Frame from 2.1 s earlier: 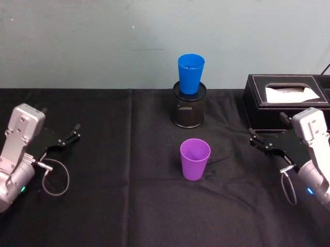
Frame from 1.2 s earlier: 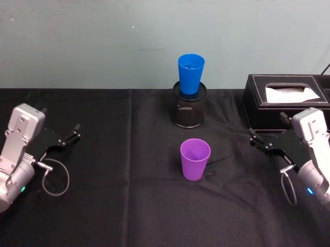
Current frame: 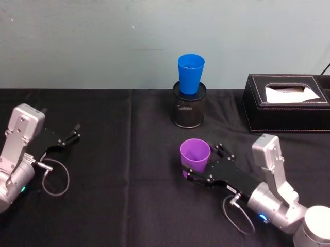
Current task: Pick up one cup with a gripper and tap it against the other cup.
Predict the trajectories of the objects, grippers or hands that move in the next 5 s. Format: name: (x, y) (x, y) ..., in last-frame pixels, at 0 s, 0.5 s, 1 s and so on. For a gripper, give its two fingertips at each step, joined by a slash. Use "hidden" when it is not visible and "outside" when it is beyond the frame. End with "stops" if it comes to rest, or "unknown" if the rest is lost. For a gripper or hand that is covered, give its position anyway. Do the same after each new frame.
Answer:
purple plastic cup: (195, 159) (195, 157) (195, 156) (196, 130) (196, 111) stops
robot's right gripper: (183, 164)/(205, 144) (180, 159)/(202, 140) (182, 157)/(199, 142) (183, 124)/(200, 110) (180, 107)/(198, 92) (180, 107)/(198, 92) (180, 107)/(198, 92) (180, 107)/(198, 92) (180, 107)/(198, 92) (180, 107)/(198, 92) (182, 109)/(200, 95)

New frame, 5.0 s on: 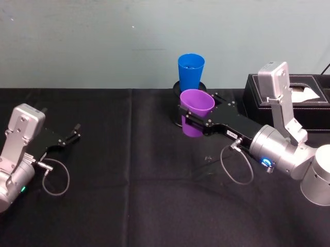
purple plastic cup: (196, 112) (195, 99) (192, 87) (191, 77) (191, 72) stops
robot's right gripper: (182, 109)/(200, 95) (180, 95)/(197, 83) (179, 83)/(195, 72) (179, 70)/(196, 60) (178, 67)/(195, 57) stops

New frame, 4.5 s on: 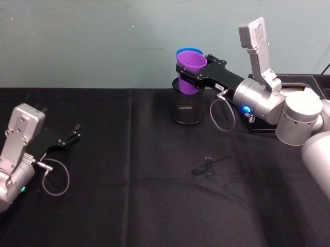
purple plastic cup: (191, 72) (191, 72) (191, 72) (191, 72) (191, 72) (190, 80) (189, 107) (199, 139) (203, 153) (202, 158) (202, 158)
robot's right gripper: (178, 67)/(195, 57) (178, 67)/(195, 57) (178, 67)/(195, 57) (178, 67)/(195, 57) (178, 67)/(195, 57) (176, 75)/(192, 64) (175, 103)/(192, 91) (187, 139)/(205, 124) (190, 153)/(207, 140) (189, 155)/(207, 141) (186, 157)/(210, 138)

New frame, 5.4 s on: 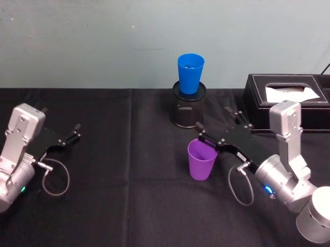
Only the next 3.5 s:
robot's right gripper: (197, 126)/(224, 110) (232, 130)/(262, 123) stops

